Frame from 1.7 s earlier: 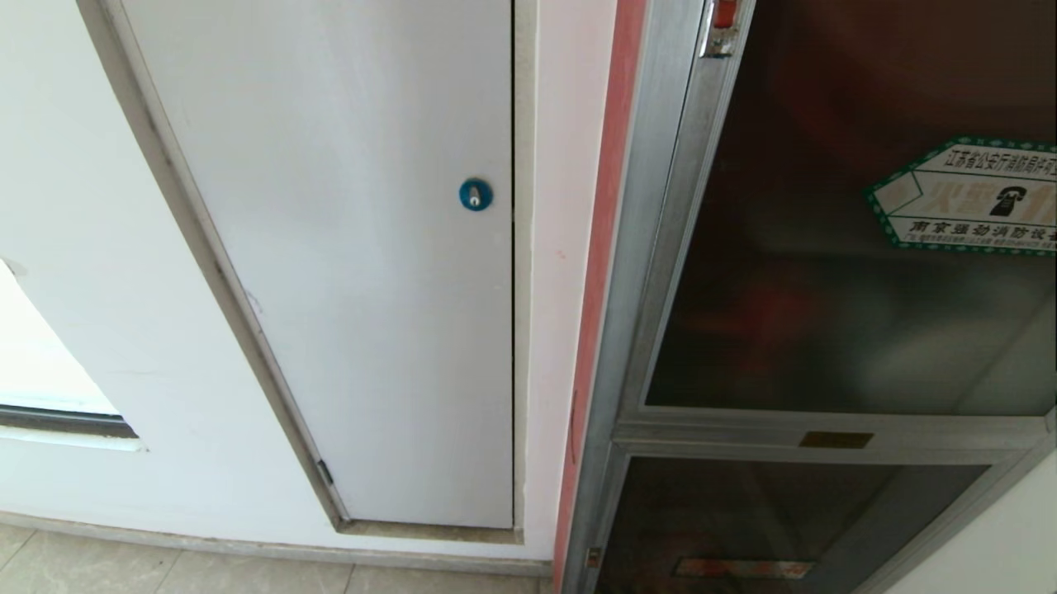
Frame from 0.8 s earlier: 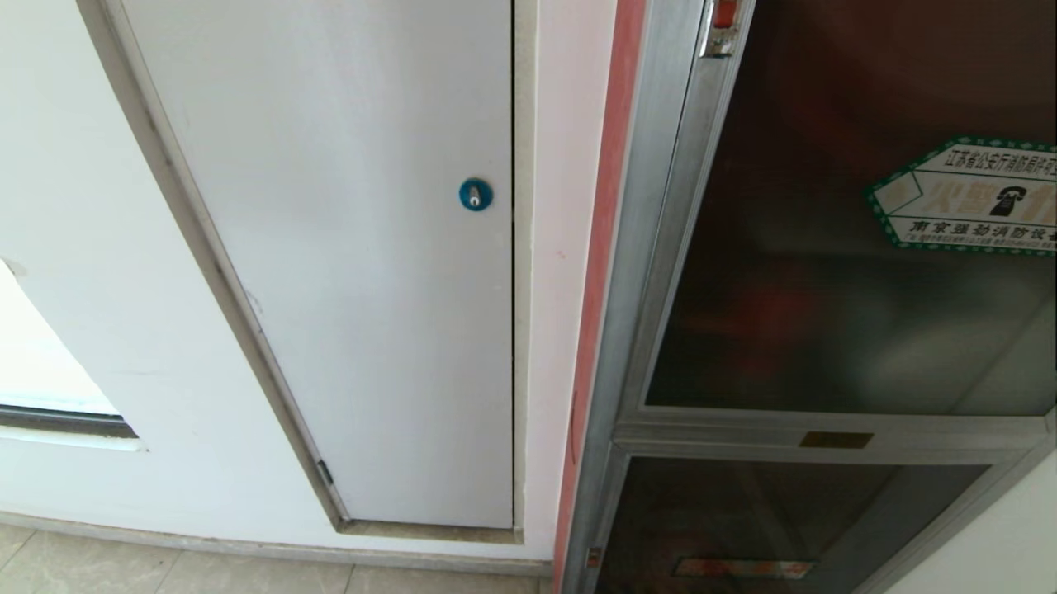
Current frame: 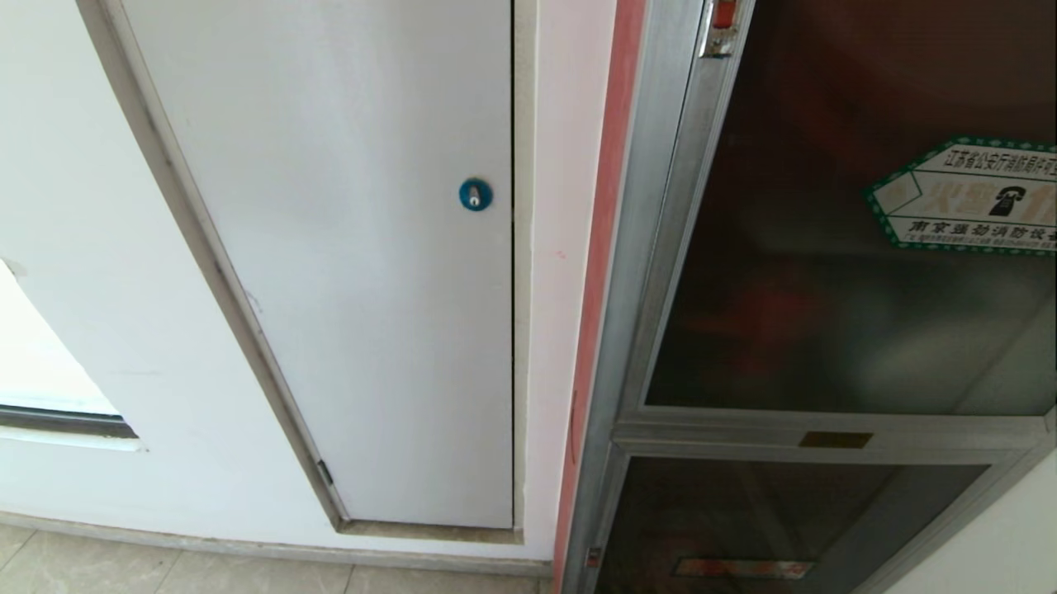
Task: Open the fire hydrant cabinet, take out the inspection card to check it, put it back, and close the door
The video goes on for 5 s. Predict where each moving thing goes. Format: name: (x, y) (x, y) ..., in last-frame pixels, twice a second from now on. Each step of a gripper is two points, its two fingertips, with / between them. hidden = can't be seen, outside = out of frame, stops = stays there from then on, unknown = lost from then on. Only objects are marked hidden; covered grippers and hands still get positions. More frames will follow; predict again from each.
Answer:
right gripper: outside outside outside (948, 129)/(951, 120) (814, 51)/(817, 41) (745, 21)/(748, 12) (732, 6)/(735, 3) (729, 2)/(732, 0) (720, 6)/(724, 0) (717, 14)/(720, 6) (717, 15)/(720, 7)

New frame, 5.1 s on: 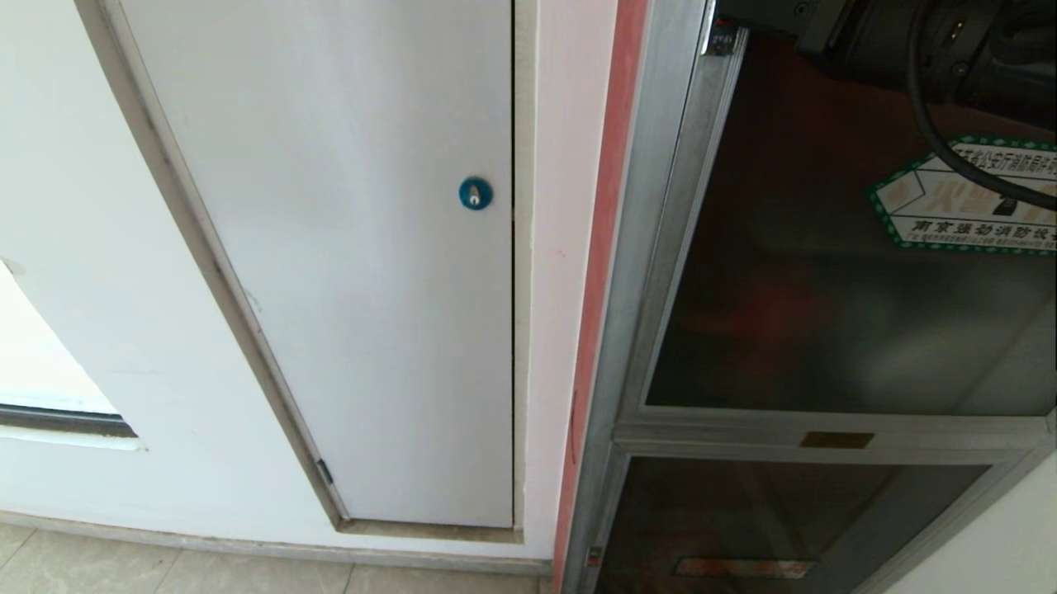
right gripper: (717, 15)/(720, 7) (717, 15)/(721, 7) (725, 23)/(728, 15) (741, 23)/(745, 14) (758, 23)/(761, 13) (743, 57)/(746, 47) (746, 51)/(751, 42) (748, 51)/(753, 43) (749, 53)/(754, 45) (744, 49)/(749, 41) (716, 19)/(723, 16)

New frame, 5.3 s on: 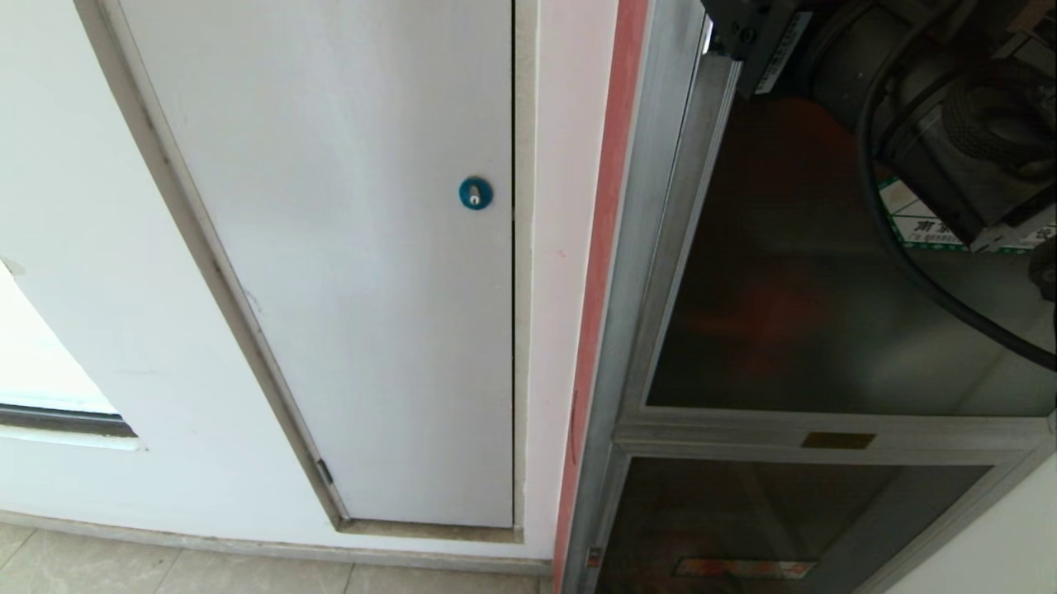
right gripper: (697, 0)/(705, 0) (668, 0)/(676, 0) (681, 0)/(690, 0) (684, 0)/(692, 0) (685, 0)/(693, 0) (691, 0)/(699, 0) (700, 0)/(708, 0) (714, 0)/(722, 0) (732, 0)/(741, 0) (747, 0)/(755, 0) (784, 0)/(792, 0)

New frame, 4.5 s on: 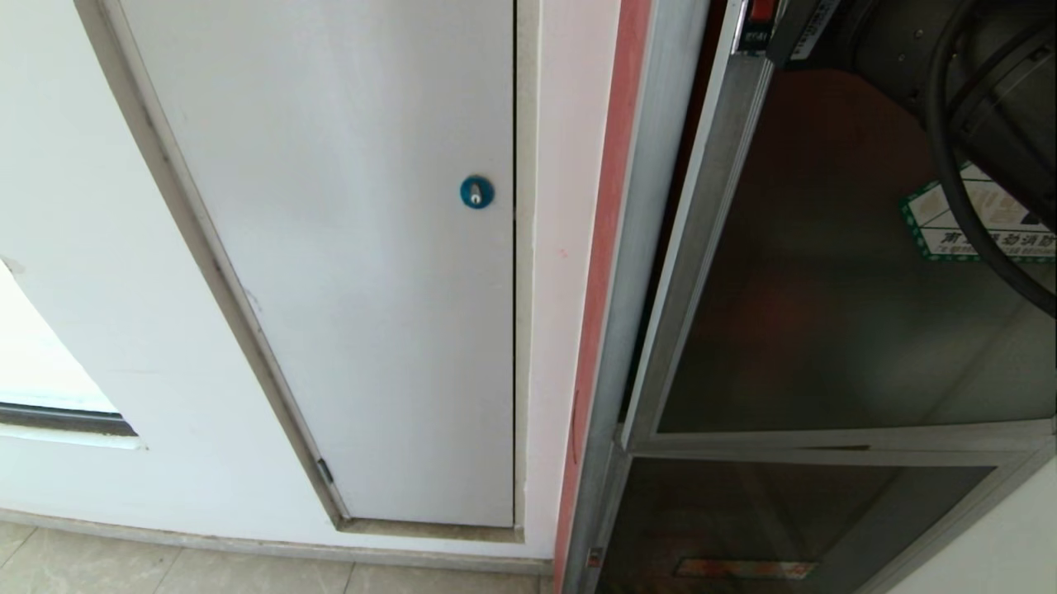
right gripper: (748, 0)/(756, 0) (786, 0)/(794, 0) (825, 0)/(833, 0) (852, 0)/(861, 0) outside outside outside outside outside outside outside

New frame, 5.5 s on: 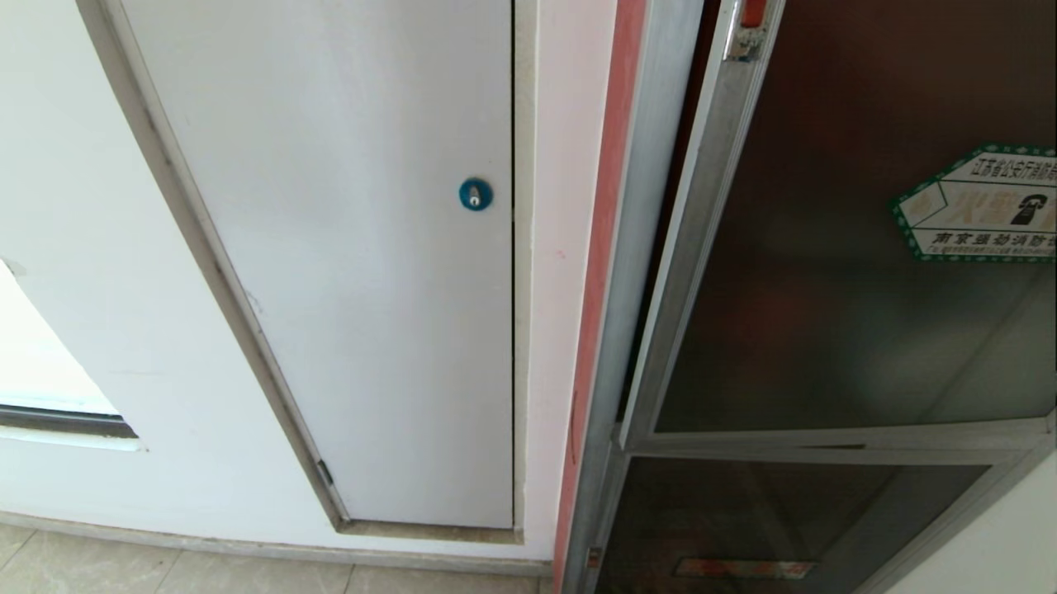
left gripper: outside outside outside (104, 503)/(111, 513) (257, 403)/(261, 412) (435, 330)/(436, 337) (568, 298)/(568, 304) (614, 295)/(614, 300) (630, 284)/(630, 290) (649, 289)/(649, 296) (668, 296)/(668, 303)

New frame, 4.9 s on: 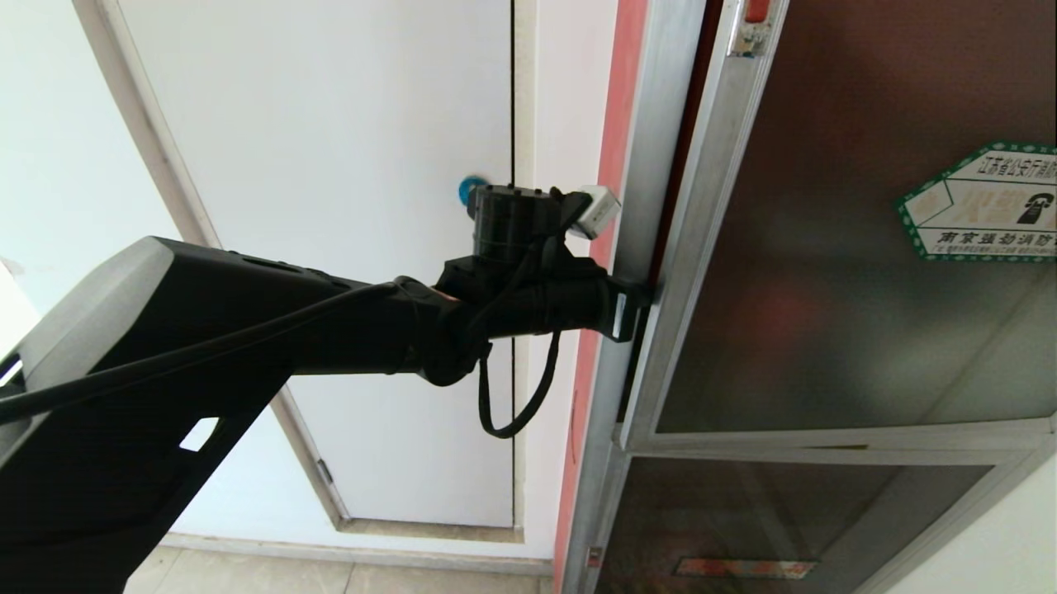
glass fire hydrant cabinet door: (867, 228) (876, 237) (892, 251) (912, 271) (932, 291) (957, 341) (992, 456) (1021, 529) (1027, 537) (1031, 542) (1026, 530)
left gripper: (664, 294)/(664, 300) (681, 303)/(681, 310) (710, 322)/(710, 328) (742, 351)/(742, 359) (774, 381)/(774, 389) (809, 408)/(809, 418) (885, 465)/(885, 477) (964, 536)/(966, 549) (1007, 587)/(1008, 589) (1012, 584)/(1014, 586) (938, 535)/(940, 546)

